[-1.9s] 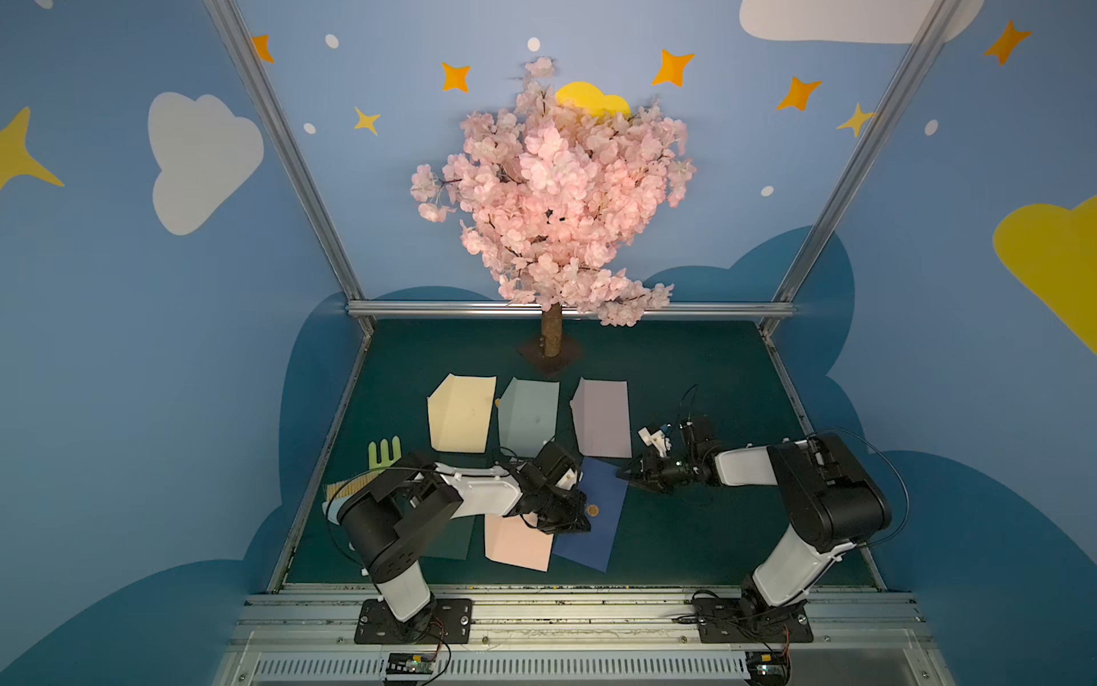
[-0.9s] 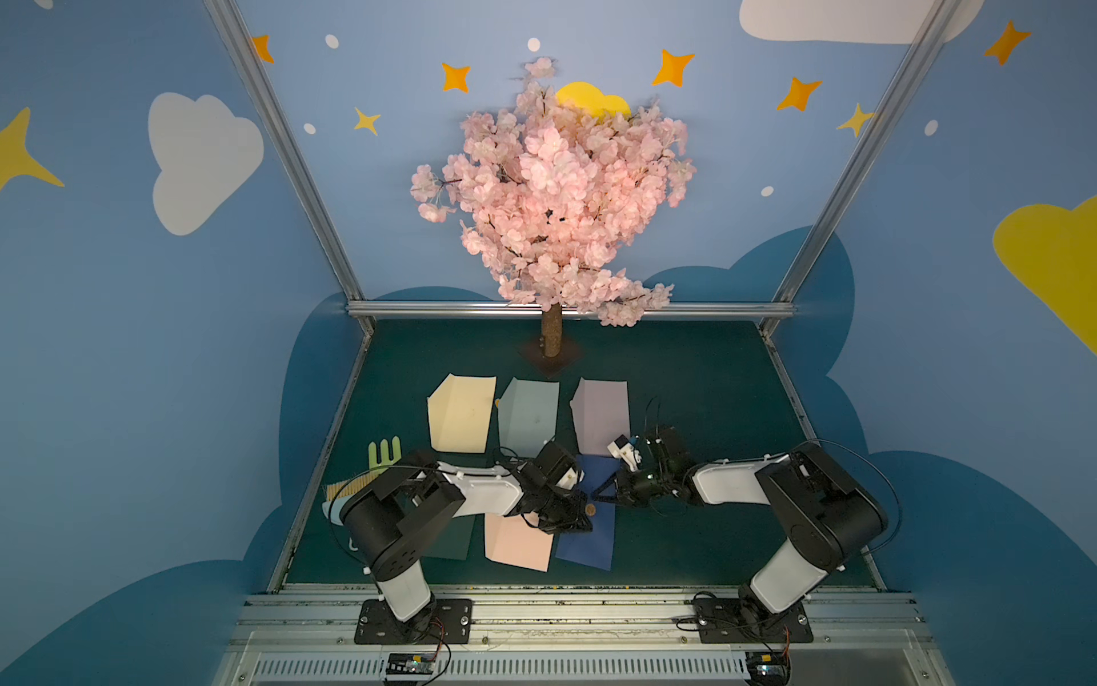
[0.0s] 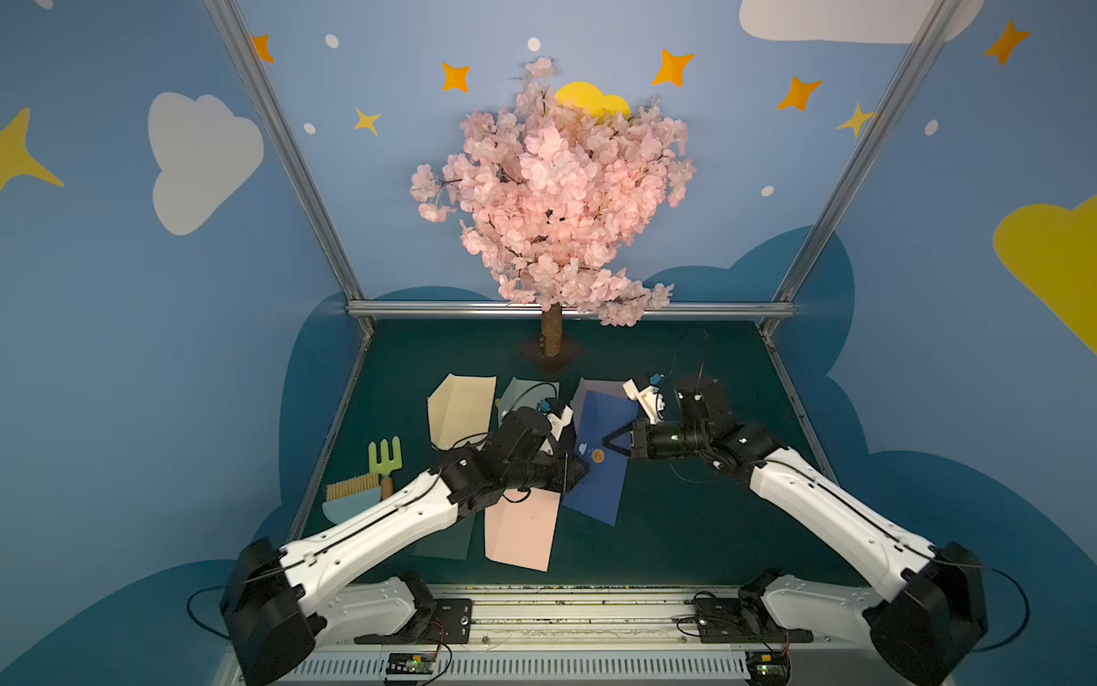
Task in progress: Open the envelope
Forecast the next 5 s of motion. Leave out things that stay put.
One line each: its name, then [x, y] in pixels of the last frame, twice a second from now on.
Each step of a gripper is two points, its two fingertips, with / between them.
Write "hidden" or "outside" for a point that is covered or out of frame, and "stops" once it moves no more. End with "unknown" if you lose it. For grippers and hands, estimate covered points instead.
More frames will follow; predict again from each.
dark blue envelope: [602, 458] [631, 448] [633, 442] [623, 434] [621, 434] [621, 432] [615, 434] [612, 432] [610, 434] [607, 424] [604, 425]
robot's left gripper: [578, 466]/[588, 468] [570, 453]/[588, 468] [568, 439]/[593, 461] [561, 432]/[593, 458] [572, 436]/[604, 465] [565, 433]/[600, 459] [549, 426]/[588, 450] [537, 426]/[577, 448] [546, 433]/[583, 457] [540, 431]/[577, 451] [538, 425]/[575, 446]
robot's right gripper: [604, 442]/[604, 442] [635, 432]/[635, 432] [636, 426]/[636, 426] [622, 420]/[622, 420] [619, 420]/[619, 420] [616, 422]/[616, 422] [612, 423]/[612, 423] [608, 424]/[608, 424] [608, 424]/[608, 424] [605, 417]/[606, 417] [602, 416]/[602, 416]

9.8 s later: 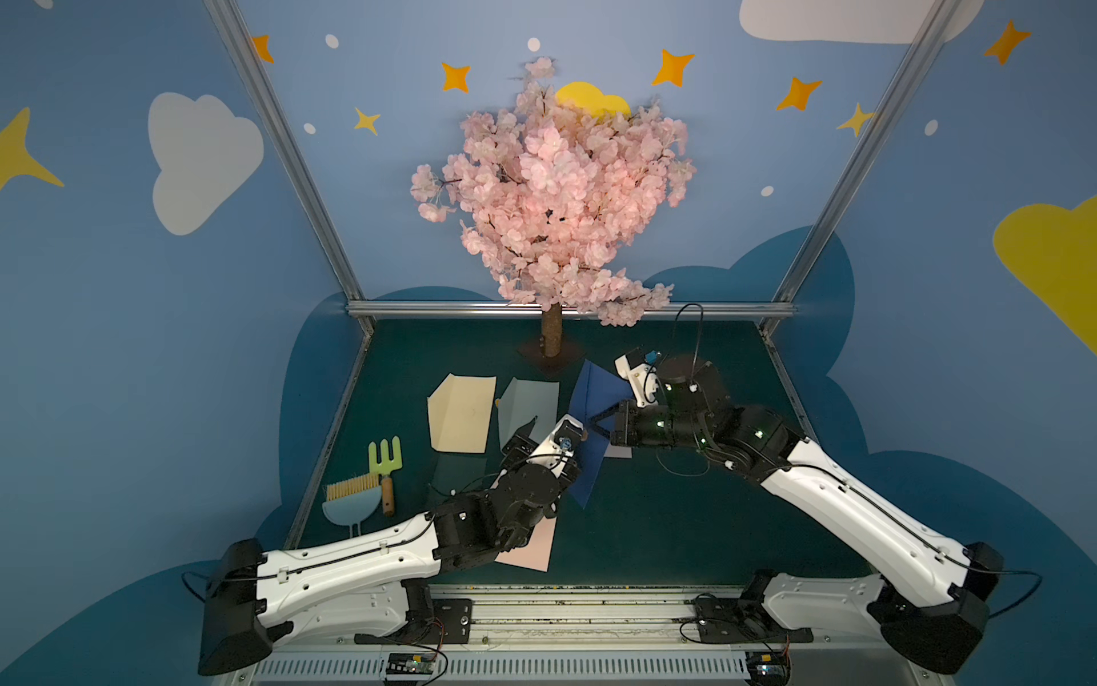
dark blue envelope: [591, 432] [590, 432] [590, 432] [590, 432] [588, 434] [588, 434] [588, 434] [588, 434] [587, 438] [584, 442] [559, 453]
robot's left gripper: [536, 417]/[571, 439] [534, 417]/[569, 439] [534, 417]/[570, 439] [532, 417]/[568, 439] [529, 417]/[565, 439] [528, 417]/[565, 439] [527, 417]/[564, 439] [526, 417]/[563, 438] [526, 416]/[563, 438] [518, 413]/[557, 433] [470, 413]/[514, 427]
robot's right gripper: [589, 423]/[589, 423] [588, 423]/[588, 423] [588, 423]/[588, 423] [587, 423]/[587, 423] [586, 424]/[586, 424] [586, 423]/[586, 423] [585, 424]/[586, 424] [585, 424]/[586, 424] [585, 424]/[585, 424] [585, 430]/[585, 430] [569, 439]/[569, 439]

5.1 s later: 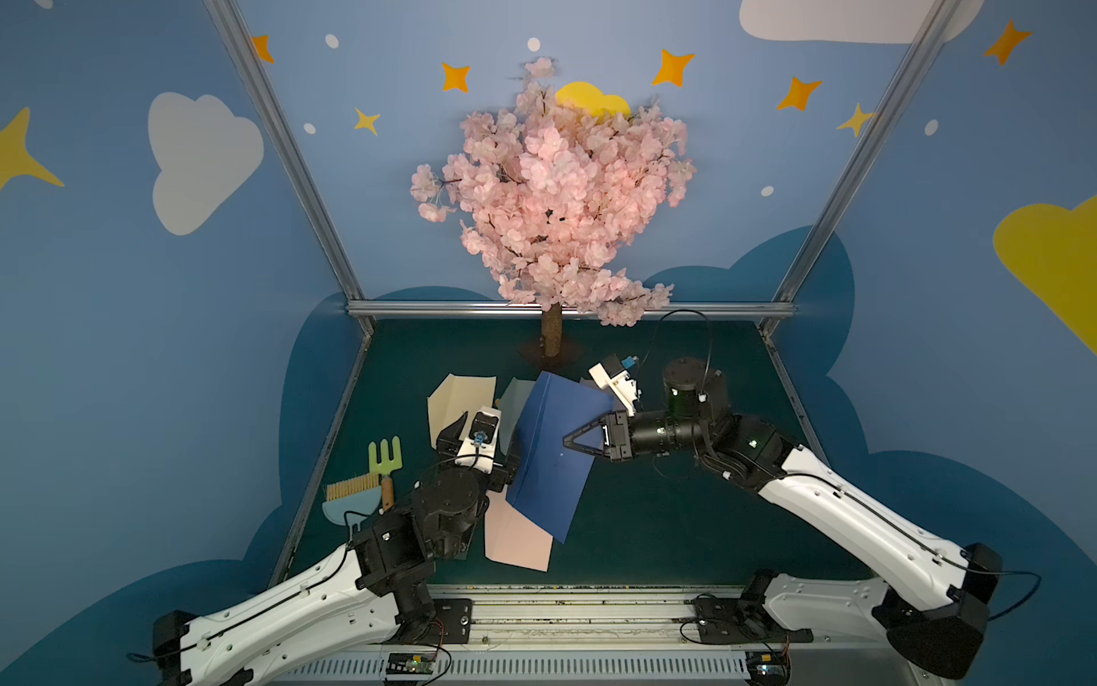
robot's left gripper: [469, 414]/[513, 427] [457, 422]/[503, 435] [453, 427]/[497, 445] [439, 434]/[484, 450] [476, 448]/[514, 473] [504, 460]/[534, 478] [529, 449]/[542, 453] [530, 460]/[536, 466] [533, 460]/[536, 463] stops
robot's right gripper: [564, 442]/[564, 442] [551, 453]/[551, 453] [549, 451]/[549, 451] [578, 434]/[578, 434] [585, 437]/[585, 437] [587, 444]/[587, 444] [589, 456]/[589, 456] [592, 448]/[592, 448] [587, 438]/[587, 438] [586, 438]/[587, 437] [596, 439]/[612, 439]

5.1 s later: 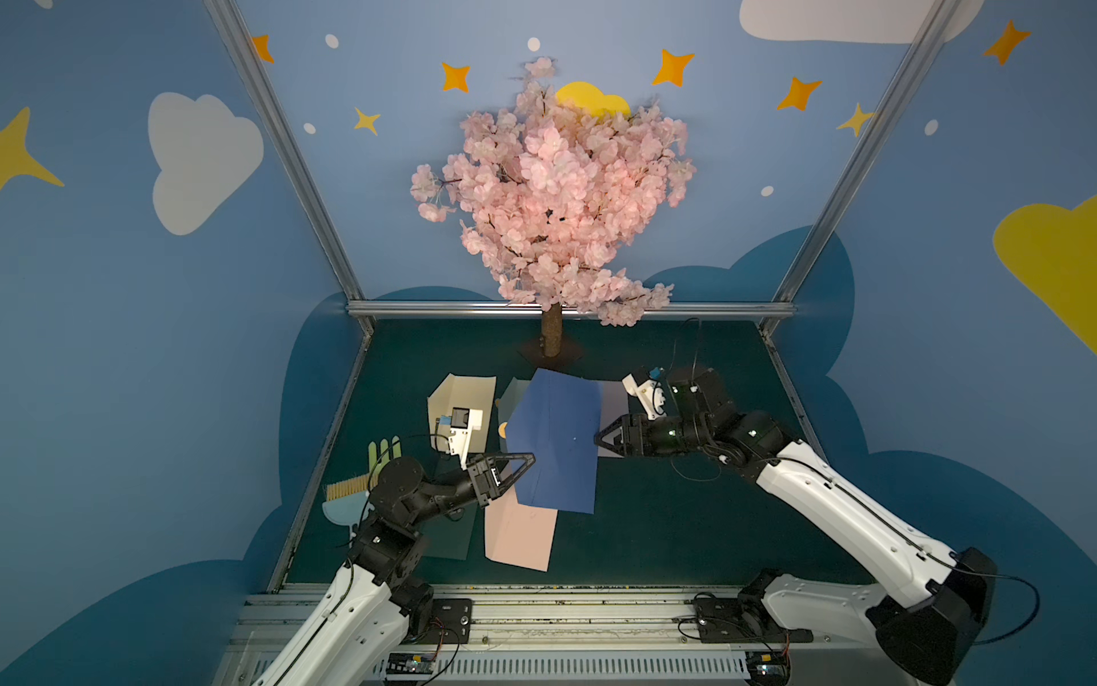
dark blue envelope: [554, 441] [548, 442] [579, 477] [592, 485] [600, 504] [600, 511] [603, 516] stops
robot's left gripper: [533, 456]/[533, 456] [532, 457]/[532, 457] [564, 492]/[564, 492] [576, 495]/[576, 495] [586, 512]/[586, 512] [581, 520]/[582, 520] [586, 528]/[586, 528] [586, 532]/[591, 529] [566, 519]/[574, 514] [448, 471]/[487, 453] [389, 438]/[436, 417]
robot's right gripper: [596, 439]/[613, 440] [635, 436]/[659, 437] [643, 441]/[668, 442] [642, 444]/[667, 445] [642, 446]/[667, 446] [642, 446]/[667, 447] [641, 446]/[666, 447] [640, 446]/[664, 447] [639, 447]/[663, 448] [638, 447]/[674, 447] [665, 425]/[703, 430]

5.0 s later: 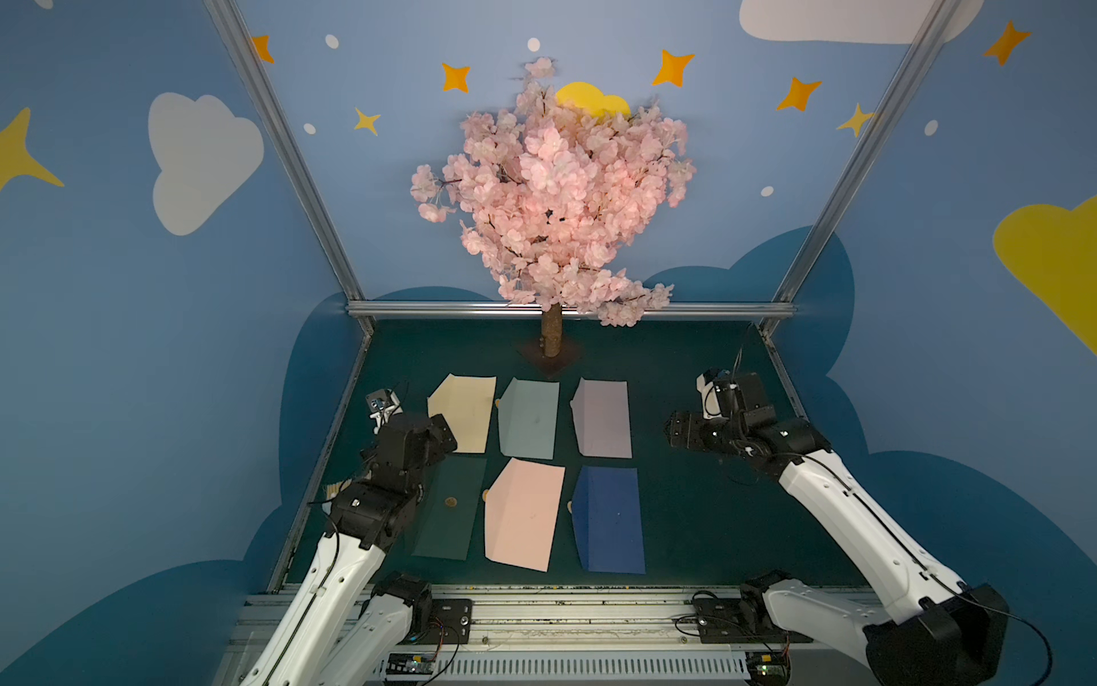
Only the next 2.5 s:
robot's left gripper: [389, 438]/[436, 417] [372, 443]/[409, 420] [413, 421]/[448, 415] [421, 415]/[460, 412] stops
robot's right gripper: [665, 425]/[703, 430] [682, 431]/[720, 432] [702, 414]/[740, 418] [703, 417]/[736, 419] [695, 413]/[728, 412] [696, 410]/[728, 409]

